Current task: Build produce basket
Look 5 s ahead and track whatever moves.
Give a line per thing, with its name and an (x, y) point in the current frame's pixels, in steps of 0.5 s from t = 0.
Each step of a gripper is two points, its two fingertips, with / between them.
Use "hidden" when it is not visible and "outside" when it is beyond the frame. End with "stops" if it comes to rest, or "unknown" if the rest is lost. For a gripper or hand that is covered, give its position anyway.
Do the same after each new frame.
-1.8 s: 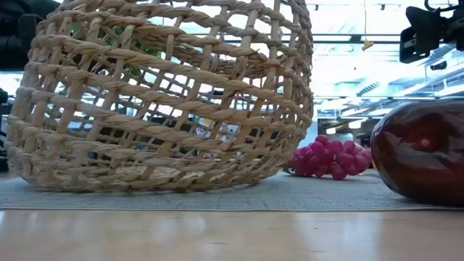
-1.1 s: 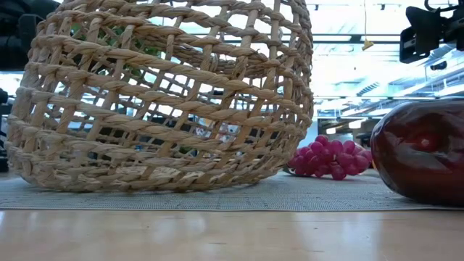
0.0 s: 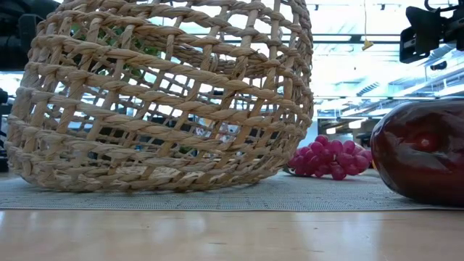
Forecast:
right gripper: (407, 10)/(410, 15) outside outside outside (366, 31)/(359, 54) (372, 65)/(362, 79) (378, 98)/(365, 105) (393, 131)/(374, 131) (409, 155)/(387, 151) (407, 162)/(392, 159) (410, 128)/(394, 126)

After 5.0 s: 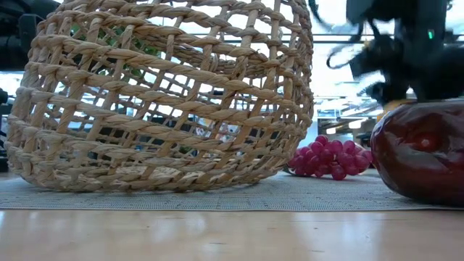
yellow bell pepper: (399, 119) (356, 45) (330, 0) hidden hidden hidden hidden (202, 50) (199, 78) (200, 119) (202, 144)
right gripper: (410, 128)/(394, 126) (371, 51)/(355, 49) (348, 6)/(331, 3) outside outside outside outside (200, 58)/(210, 62) (200, 94)/(208, 91) (195, 117)/(207, 116) (196, 93)/(210, 98)

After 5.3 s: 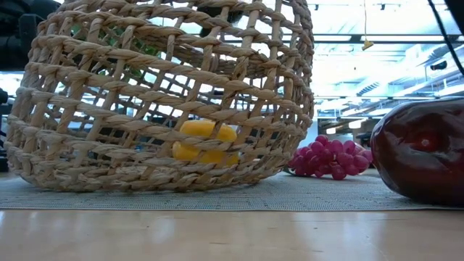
right gripper: (203, 37)/(215, 49) outside (328, 13)/(334, 0) (354, 60)/(377, 31) (378, 74)/(425, 35) outside outside outside outside outside outside

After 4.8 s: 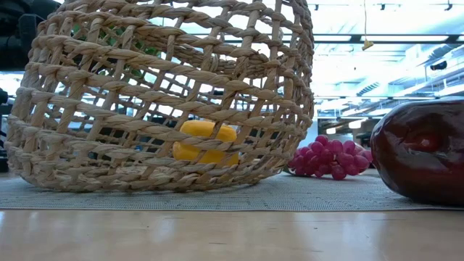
orange: hidden hidden hidden hidden hidden (228, 2) (220, 11) (211, 36) (206, 68) (202, 98) (194, 128)
right gripper: outside outside outside outside outside outside (215, 9)/(218, 20) (212, 31)/(215, 40) (205, 68)/(210, 73) (200, 103)/(206, 104) (206, 45)/(216, 54)

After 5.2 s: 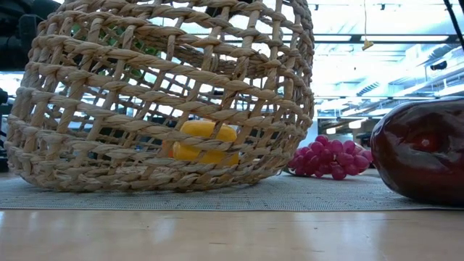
right gripper: (208, 16)/(219, 29) (312, 20)/(307, 22) (325, 54)/(321, 54) (344, 103)/(341, 101) (344, 108)/(338, 105) (345, 113)/(334, 109) (356, 140)/(346, 136) (358, 161)/(350, 157) (359, 166)/(352, 163) (344, 134)/(338, 133) (355, 149)/(349, 146)

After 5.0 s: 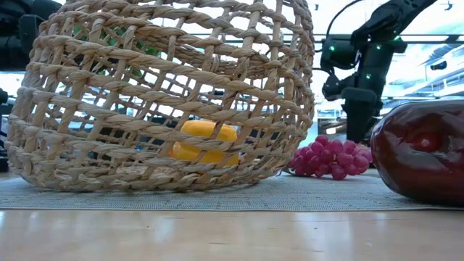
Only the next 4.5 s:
reddish-orange peach: (357, 158) (357, 158) (343, 122) (329, 86) (315, 49) (310, 20) (278, 3) (245, 8) (229, 49) (212, 90)
right gripper: (355, 149)/(349, 146) (357, 166)/(351, 163) (342, 127)/(336, 126) (326, 88)/(322, 90) (311, 49)/(307, 53) (300, 15)/(299, 22) (280, 1)/(278, 7) outside outside (217, 85)/(213, 88)

